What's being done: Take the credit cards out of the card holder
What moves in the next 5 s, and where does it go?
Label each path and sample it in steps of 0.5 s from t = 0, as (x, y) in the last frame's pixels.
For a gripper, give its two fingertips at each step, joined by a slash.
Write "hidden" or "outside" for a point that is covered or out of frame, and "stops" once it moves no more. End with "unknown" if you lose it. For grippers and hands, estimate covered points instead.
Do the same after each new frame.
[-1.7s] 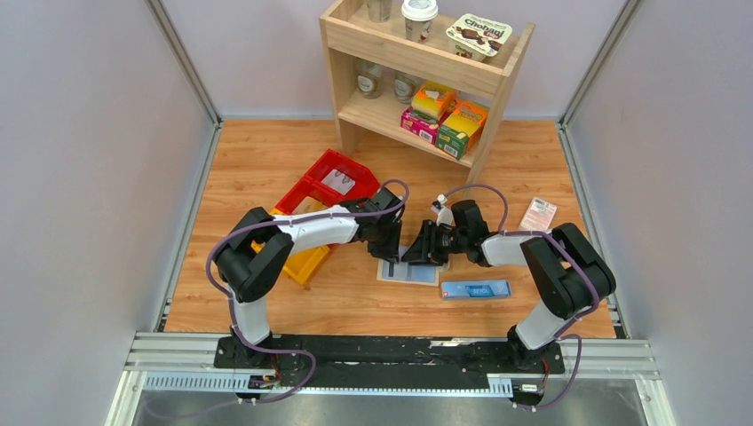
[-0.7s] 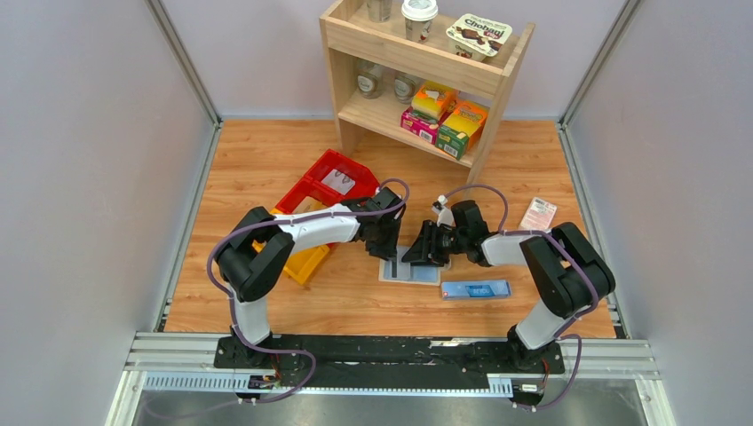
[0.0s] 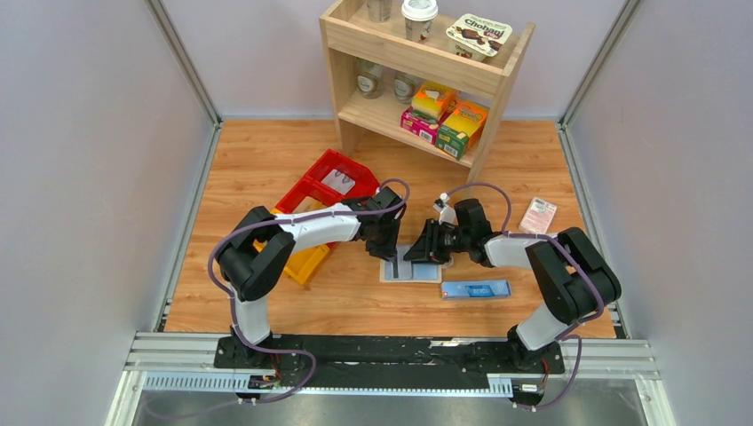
grey credit card: (402, 262) (401, 262) (403, 263) (407, 264) (408, 263) (409, 262) (410, 262) (411, 262) (413, 264) (423, 264) (439, 243)
robot's right gripper: (404, 257)/(409, 259) (408, 259)/(408, 259) (404, 263)/(404, 263) (415, 260)/(415, 260) (417, 259)/(417, 259) (420, 259)/(420, 259) (424, 258)/(426, 261) (418, 257)/(421, 261) (419, 259)/(419, 260) (430, 259)/(430, 259) (444, 241)/(444, 241)

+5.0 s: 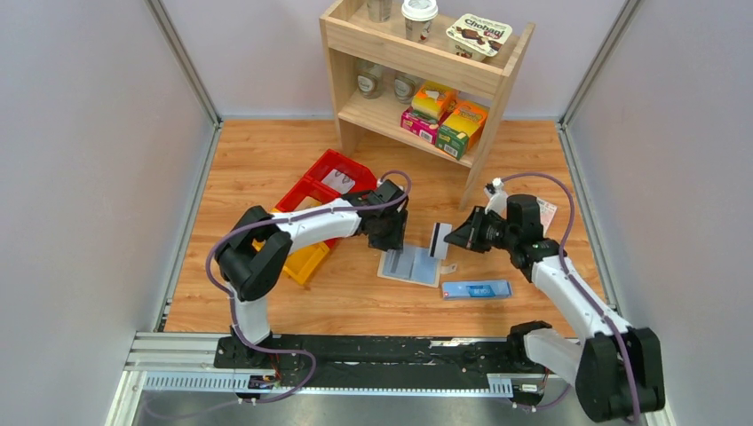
grey credit card: (440, 241) (420, 232) (406, 228) (393, 225) (390, 220) (369, 203) (347, 187) (340, 182) stops
robot's left gripper: (387, 248)/(403, 249) (360, 213)/(381, 200) (376, 228)/(393, 211) (383, 228)/(395, 214) (390, 215)/(390, 215) (360, 195)/(360, 195) (333, 179)/(333, 179) (332, 162)/(332, 162) (318, 174)/(335, 160) (294, 195)/(322, 186) (283, 233)/(311, 234)
robot's right gripper: (445, 239)/(445, 239) (424, 236)/(424, 236) (408, 233)/(408, 233) (400, 232)/(400, 232) (387, 244)/(412, 219) (431, 222)/(466, 215) (447, 225)/(479, 226) (459, 218)/(493, 224) (459, 222)/(492, 227) (426, 238)/(456, 243) (377, 260)/(410, 254)

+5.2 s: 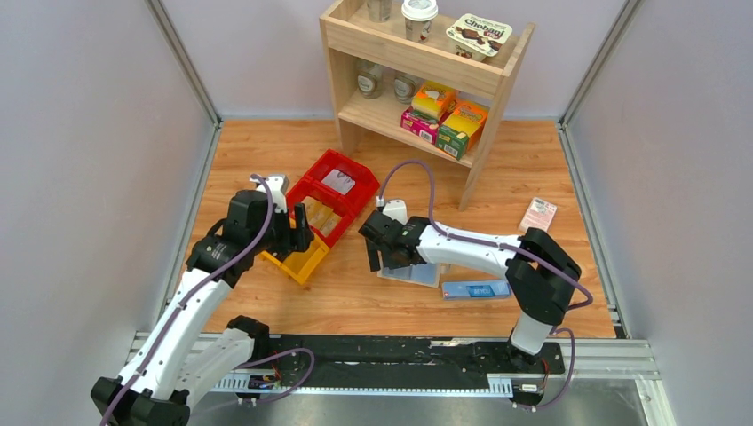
robot's left gripper: (285, 235)/(313, 235) (295, 235)/(322, 236) (324, 240)/(350, 242) (358, 231)/(375, 233) (388, 234)/(402, 237) (393, 250)/(403, 254) stops
robot's right gripper: (381, 263)/(411, 258) (396, 264)/(420, 260) (404, 261)/(421, 257) (409, 257)/(422, 255) (410, 253)/(419, 254) (412, 253)/(419, 253) (419, 251)/(433, 251) (438, 244)/(455, 245) (415, 248)/(424, 248) (414, 248)/(419, 249) (417, 248)/(417, 248)

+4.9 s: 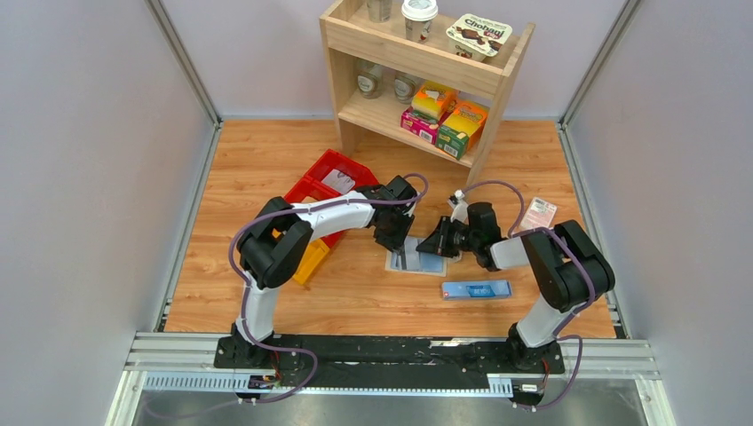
grey credit card: (409, 253) (409, 253) (409, 253) (409, 253) (412, 253) (414, 253) (413, 253) (426, 249) (434, 241) (416, 226) (401, 218)
robot's left gripper: (394, 251)/(401, 254) (394, 251)/(401, 253) (394, 251)/(400, 253) (393, 251)/(400, 253) (391, 249)/(401, 252) (391, 249)/(400, 252) (392, 250)/(399, 252) (392, 250)/(399, 252) (377, 232)/(396, 237) (375, 193)/(398, 186) (383, 214)/(401, 203)
robot's right gripper: (417, 248)/(417, 248) (420, 252)/(421, 252) (415, 252)/(418, 253) (416, 253)/(416, 253) (419, 251)/(419, 251) (422, 251)/(424, 252) (418, 249)/(420, 250) (430, 248)/(430, 248) (443, 235)/(443, 235) (419, 229)/(419, 229) (406, 223)/(406, 223)

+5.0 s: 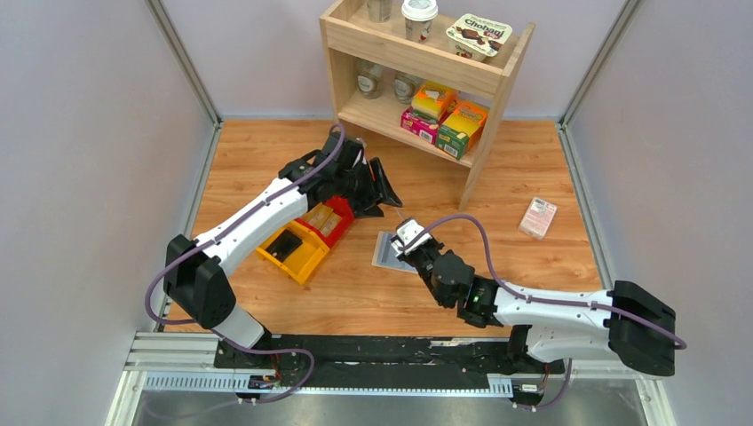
grey credit card: (400, 218) (404, 215) (373, 199) (347, 185) (340, 182) (339, 181) (339, 181) (339, 181) (339, 181) (339, 181) hidden
robot's left gripper: (383, 214)/(401, 203) (399, 206)/(399, 206) (370, 196)/(370, 196) (338, 178)/(338, 178) (332, 161)/(332, 161) (331, 168)/(335, 163) (319, 163)/(332, 150) (304, 177)/(326, 170) (299, 217)/(322, 216) (324, 228)/(345, 230) (349, 230)/(368, 234)
robot's right gripper: (406, 223)/(406, 223) (404, 224)/(404, 224) (401, 234)/(432, 218) (422, 226)/(456, 222) (428, 225)/(462, 223) (436, 222)/(469, 221) (424, 231)/(455, 226) (393, 244)/(422, 234) (380, 255)/(409, 244) (387, 256)/(412, 247) (415, 254)/(426, 252)

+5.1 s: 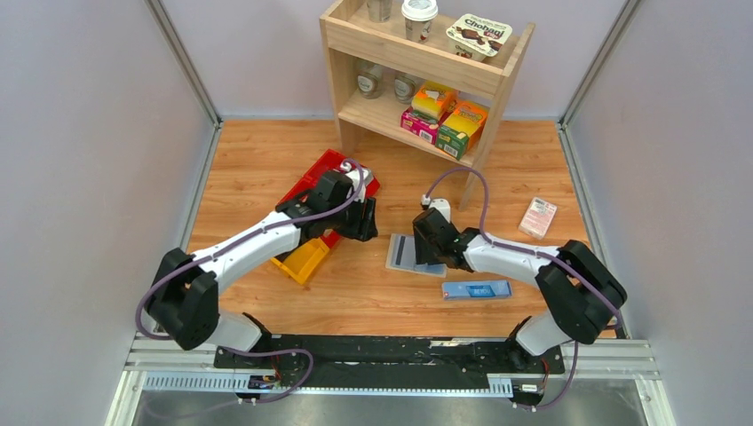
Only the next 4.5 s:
robot's left gripper: (361, 229)/(377, 234) (370, 235)/(384, 239) (371, 234)/(384, 238) (382, 237)/(392, 239) (384, 246)/(391, 247) (385, 254)/(391, 255) (386, 255)/(392, 256) (383, 255)/(389, 256) stops
robot's right gripper: (421, 255)/(437, 253) (450, 247)/(472, 249) (418, 240)/(435, 240) (407, 246)/(417, 247) (403, 246)/(412, 246) (403, 250)/(411, 250) (401, 252)/(406, 252) stops

